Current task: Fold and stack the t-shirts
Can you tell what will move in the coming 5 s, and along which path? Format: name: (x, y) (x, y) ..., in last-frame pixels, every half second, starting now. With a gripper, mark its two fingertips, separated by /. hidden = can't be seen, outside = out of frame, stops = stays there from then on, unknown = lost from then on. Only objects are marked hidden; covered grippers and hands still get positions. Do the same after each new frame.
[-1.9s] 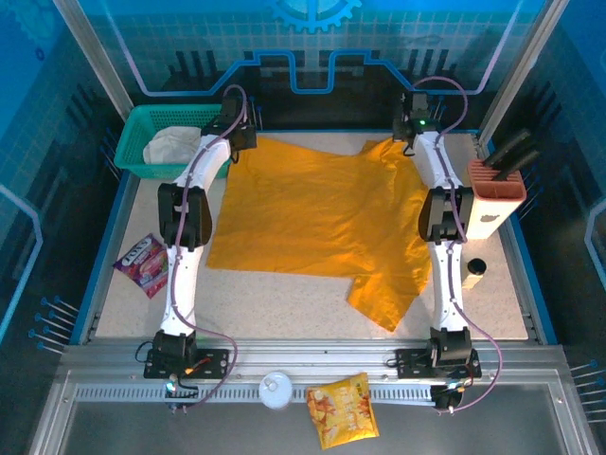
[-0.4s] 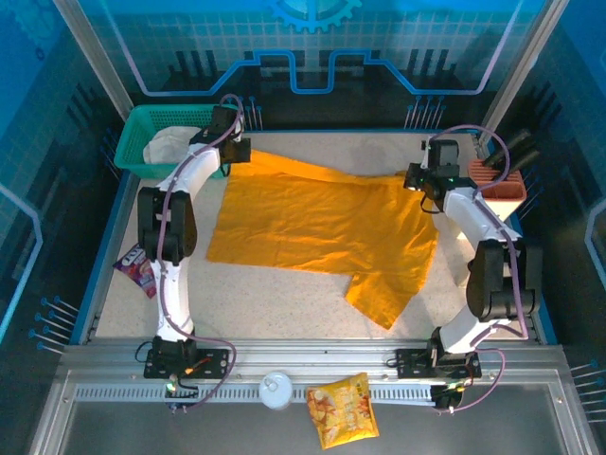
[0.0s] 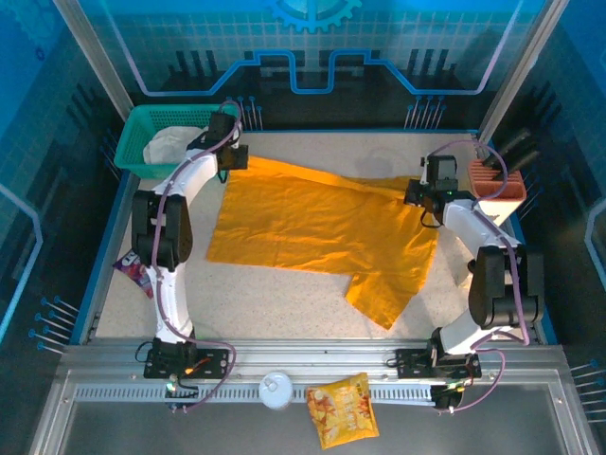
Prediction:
robot's left gripper: (236, 159)/(237, 159) (242, 181)/(242, 181) (226, 181)/(234, 184) (224, 176)/(248, 187) (197, 159)/(234, 165) (193, 174)/(232, 174) (196, 182)/(234, 182) (198, 184)/(236, 184) (197, 195)/(235, 194) (193, 218)/(230, 213) (196, 274)/(213, 263)
robot's right gripper: (416, 190)/(416, 190) (416, 203)/(416, 203) (413, 212)/(414, 212) (409, 224)/(410, 224) (397, 221)/(409, 225) (380, 202)/(391, 204) (376, 203)/(385, 205) (376, 207)/(377, 207) (357, 222)/(360, 223) (357, 227)/(362, 227) (380, 223)/(384, 223)

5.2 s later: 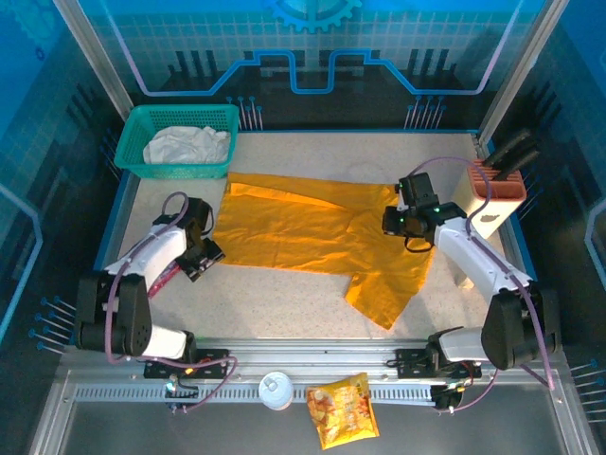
orange t-shirt: (329, 236) (329, 236) (329, 236) (329, 237) (329, 237) (329, 237) (329, 237) (329, 236) (329, 233) (325, 221) (324, 214)
robot's left gripper: (201, 274)/(216, 262) (205, 262)/(217, 252) (207, 261)/(214, 255) (209, 258)/(209, 258) (212, 246)/(212, 246) (214, 242)/(215, 241) (214, 241)/(215, 241) (214, 241)/(215, 241) (213, 243)/(213, 243) (207, 240)/(207, 240) (207, 214)/(208, 214)
robot's right gripper: (387, 223)/(392, 224) (391, 231)/(395, 232) (390, 231)/(394, 232) (392, 215)/(398, 215) (381, 266)/(388, 247) (395, 337)/(388, 318) (387, 332)/(382, 319) (386, 326)/(384, 321) (384, 297)/(384, 296) (394, 228)/(394, 227) (398, 194)/(399, 193)

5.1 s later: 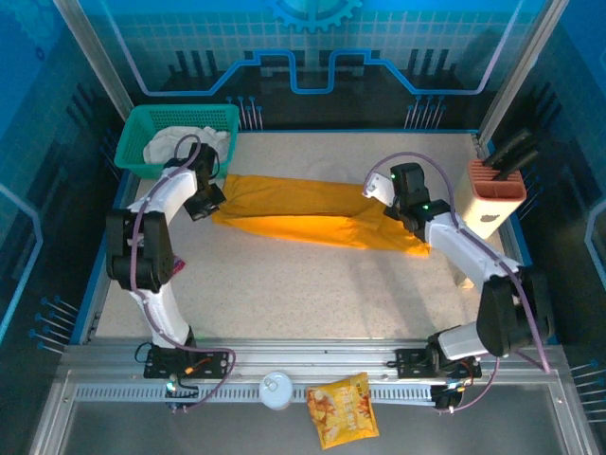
robot's left gripper: (209, 213)/(209, 213) (207, 211)/(221, 204) (196, 212)/(225, 197) (183, 197)/(215, 180) (183, 207)/(215, 190) (183, 207)/(216, 191) (185, 210)/(218, 194) (190, 210)/(223, 195) (194, 211)/(227, 197) stops
robot's right gripper: (399, 193)/(399, 192) (395, 191)/(396, 191) (394, 183)/(394, 183) (385, 198)/(398, 197) (370, 210)/(385, 215) (362, 204)/(369, 207) (351, 181)/(356, 184) (371, 189)/(380, 193) (371, 213)/(377, 216) (372, 212)/(377, 214) (371, 210)/(372, 210)

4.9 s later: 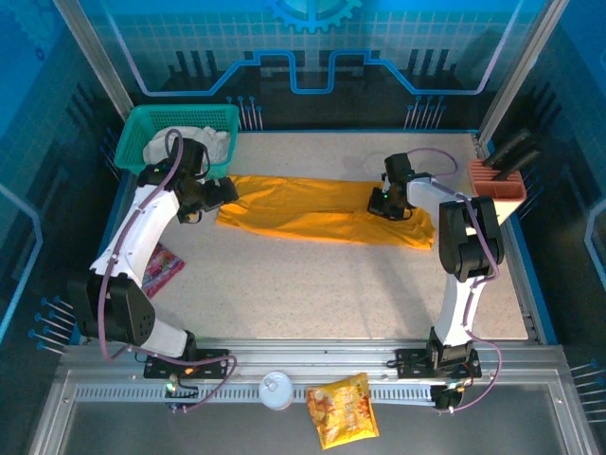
orange t-shirt: (325, 210) (325, 210) (325, 210) (325, 210) (325, 210) (318, 209) (320, 220) (322, 226) stops
robot's left gripper: (197, 212)/(230, 198) (197, 213)/(230, 199) (206, 215)/(240, 204) (260, 194)/(263, 193) (267, 196)/(268, 196) (259, 218)/(260, 218) (282, 261)/(282, 261) (292, 243)/(298, 243) (270, 277)/(272, 277) (279, 291)/(281, 291) (303, 300)/(305, 300)
robot's right gripper: (373, 212)/(373, 213) (359, 198)/(360, 198) (345, 186)/(351, 191) (352, 181)/(358, 185) (385, 224)/(385, 224) (381, 207)/(382, 207) (365, 174)/(365, 174) (363, 186)/(363, 186) (352, 217)/(353, 218) (352, 195)/(352, 195) (335, 184)/(335, 184)

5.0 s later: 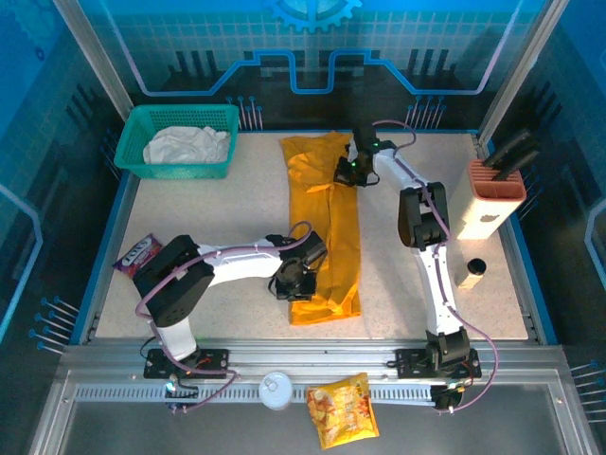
orange t-shirt: (323, 227) (323, 229) (323, 230) (323, 230) (323, 230) (323, 230) (323, 230) (323, 231) (326, 233) (329, 235) (331, 237)
robot's left gripper: (303, 300)/(305, 300) (296, 286)/(310, 287) (316, 300)/(331, 301) (323, 308)/(333, 309) (329, 310)/(329, 310) (327, 311)/(327, 311) (326, 311)/(327, 311) (326, 312)/(326, 312) (327, 313)/(330, 313) (315, 311)/(332, 312) (285, 239)/(317, 257)
robot's right gripper: (335, 183)/(336, 184) (349, 186)/(356, 188) (365, 261)/(377, 260) (367, 312)/(380, 311) (349, 318)/(360, 316) (346, 316)/(355, 314) (348, 316)/(353, 315) (357, 311)/(357, 311) (369, 317)/(369, 317) (379, 319)/(386, 320) (364, 275)/(383, 265)

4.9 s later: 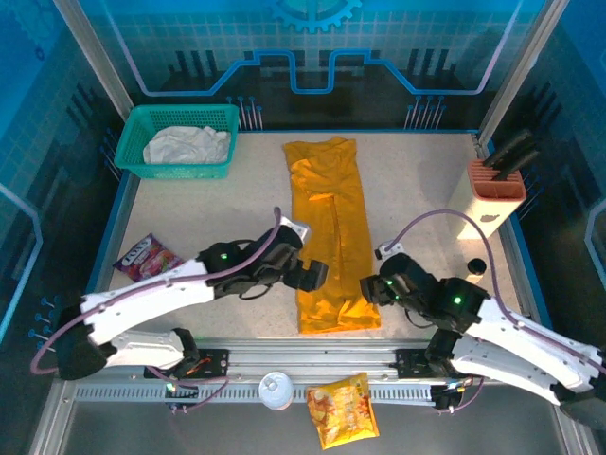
orange t-shirt: (331, 237) (331, 237) (331, 237) (331, 237) (331, 237) (332, 239) (331, 235) (329, 220) (328, 210) (327, 206) (327, 205)
robot's left gripper: (288, 257)/(321, 271) (293, 250)/(299, 279) (296, 296)/(287, 322) (303, 307)/(293, 330) (306, 318)/(295, 337) (305, 327)/(303, 330) (310, 316)/(309, 316) (312, 252)/(312, 253) (298, 216)/(298, 217) (297, 213)/(297, 213) (292, 188)/(302, 207)
robot's right gripper: (365, 280)/(386, 274) (369, 312)/(371, 278) (381, 335)/(375, 307) (375, 332)/(371, 313) (375, 332)/(372, 314) (375, 331)/(373, 318) (372, 314)/(372, 313) (366, 261)/(366, 260) (360, 218)/(360, 217) (360, 215)/(360, 214) (355, 210)/(369, 192)

